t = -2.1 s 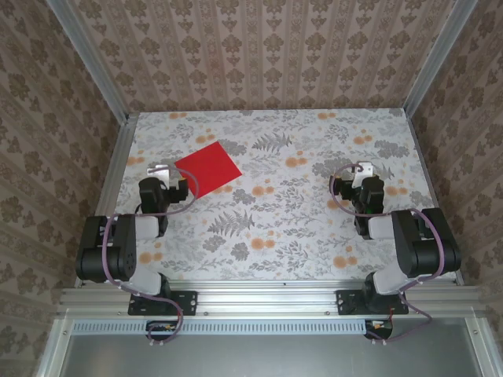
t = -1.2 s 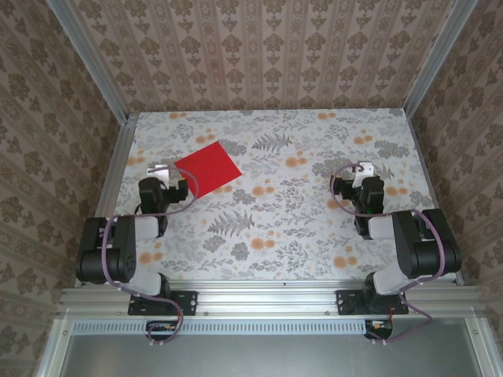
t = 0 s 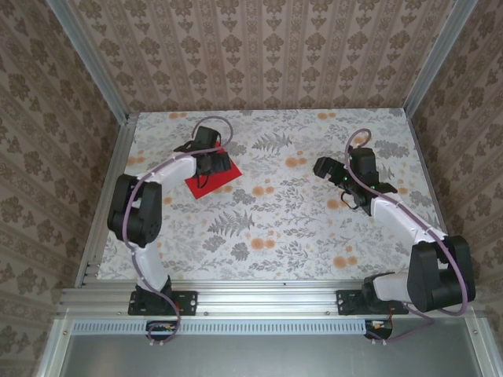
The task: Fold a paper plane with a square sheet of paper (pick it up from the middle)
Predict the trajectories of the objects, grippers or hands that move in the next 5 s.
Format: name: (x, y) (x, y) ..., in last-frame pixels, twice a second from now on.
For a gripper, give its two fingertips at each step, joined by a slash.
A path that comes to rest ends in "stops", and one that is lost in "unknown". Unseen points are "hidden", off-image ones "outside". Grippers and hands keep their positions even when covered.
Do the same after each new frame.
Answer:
red paper sheet: (207, 169) (211, 170) (252, 196) (261, 203) (261, 203) (261, 203) (263, 203) (264, 203) (265, 203) (263, 204) (258, 204)
robot's left gripper: (202, 170)/(223, 165) (214, 180)/(230, 177) (250, 206)/(267, 207) (238, 197)/(260, 192) (180, 212)/(203, 197) (181, 219)/(203, 204) (182, 219)/(204, 204) (183, 220)/(204, 204) (183, 221)/(204, 205) (183, 221)/(205, 206) (193, 219)/(211, 204)
robot's right gripper: (319, 165)/(341, 176) (310, 167)/(333, 177) (317, 171)/(341, 181) (298, 179)/(325, 185) (250, 203)/(277, 200) (250, 207)/(276, 204) (255, 207)/(276, 206) (253, 202)/(279, 199) (253, 195)/(278, 194) (255, 195)/(274, 195) (247, 190)/(252, 191)

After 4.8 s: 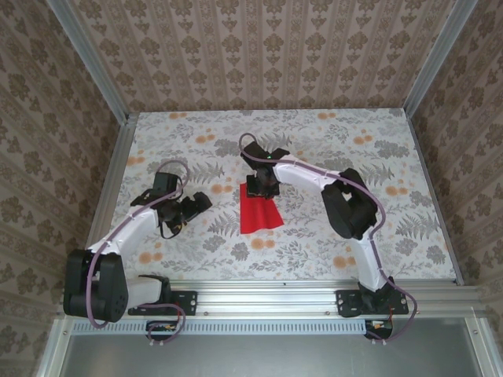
robot's left gripper: (186, 222)/(207, 206) (210, 213)/(225, 202) (242, 212)/(252, 207) (255, 211)/(258, 210) (257, 213)/(260, 212) (257, 209)/(262, 208) (242, 201)/(251, 198) (236, 203)/(245, 200) (236, 203)/(244, 200) (241, 202)/(248, 199) (259, 208)/(262, 207)
robot's right gripper: (252, 196)/(262, 196) (256, 192)/(260, 194) (262, 197)/(267, 200) (264, 197)/(272, 201) (269, 199)/(283, 202) (273, 207)/(283, 208) stops

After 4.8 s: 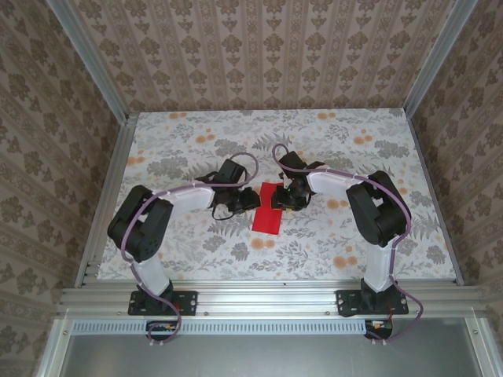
robot's right gripper: (276, 208)/(284, 209) (276, 208)/(284, 209) (274, 202)/(287, 204) (273, 203)/(275, 203) (278, 211)/(279, 212) (276, 218)/(278, 219) (272, 225)/(274, 225) (275, 231)/(277, 232) (274, 222)/(277, 223) (275, 203)/(277, 204) (278, 202)/(280, 203)

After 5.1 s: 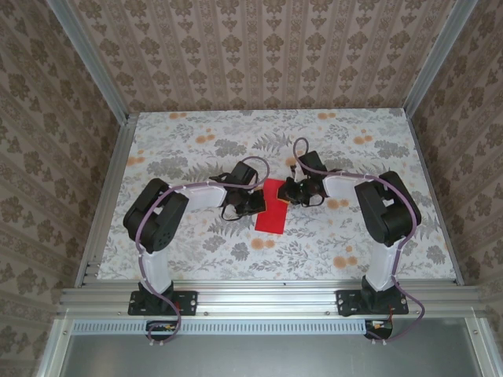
red paper sheet: (273, 207) (273, 207) (273, 208) (272, 209) (269, 211) (262, 214) stops
robot's left gripper: (262, 211)/(262, 211) (262, 211)/(263, 211) (262, 211)/(263, 211) (262, 211)/(263, 211) (259, 214)/(259, 214) (250, 201)/(253, 200) (263, 194)/(265, 193) (272, 194)/(273, 193) stops
robot's right gripper: (278, 197)/(280, 198) (282, 189)/(284, 191) (284, 184)/(286, 186) (284, 180)/(287, 182) (274, 209)/(277, 210) (266, 212)/(268, 213) (273, 208)/(275, 209) (275, 212)/(277, 213) (269, 205)/(270, 205) (271, 214)/(272, 215) (277, 239)/(278, 239)

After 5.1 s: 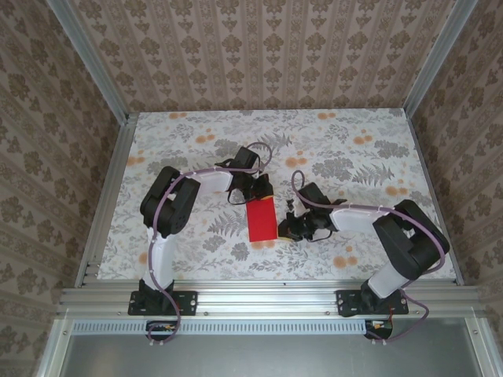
robot's left gripper: (271, 196)/(271, 195) (271, 196)/(271, 195) (271, 195)/(271, 195) (257, 179)/(267, 174) (216, 206)/(230, 197) (232, 228)/(247, 218) (243, 236)/(259, 226) (248, 236)/(260, 228) (255, 231)/(261, 226) (250, 230)/(250, 230) (244, 229)/(244, 228)
robot's right gripper: (277, 236)/(279, 237) (268, 211)/(269, 211) (275, 239)/(276, 239) (269, 203)/(278, 204) (258, 197)/(268, 196) (262, 195)/(271, 196) (263, 193)/(272, 196) (263, 193)/(272, 196) (264, 193)/(272, 196) (268, 196)/(274, 199) (263, 204)/(268, 206)

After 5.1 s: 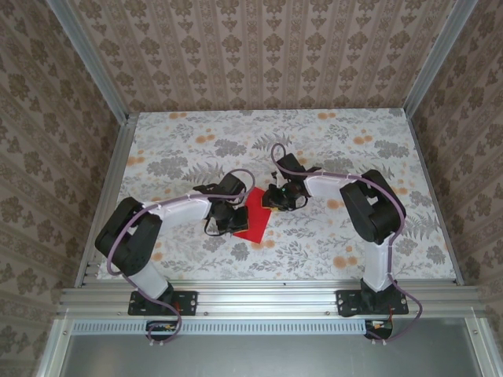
robot's left gripper: (244, 229)/(244, 229) (249, 225)/(257, 222) (255, 220)/(265, 215) (251, 225)/(258, 221) (255, 220)/(257, 219) (255, 220)/(263, 216) (256, 217)/(263, 214) (257, 217)/(259, 216) (257, 218)/(259, 217) (257, 218)/(258, 217) (248, 220)/(254, 216)
robot's right gripper: (264, 206)/(268, 207) (264, 205)/(268, 207) (264, 205)/(268, 207) (264, 206)/(268, 207) (264, 206)/(268, 207) (264, 206)/(268, 207) (263, 205)/(268, 207) (265, 208)/(272, 210) (265, 221)/(271, 223) (263, 222)/(266, 223) (267, 221)/(267, 221)

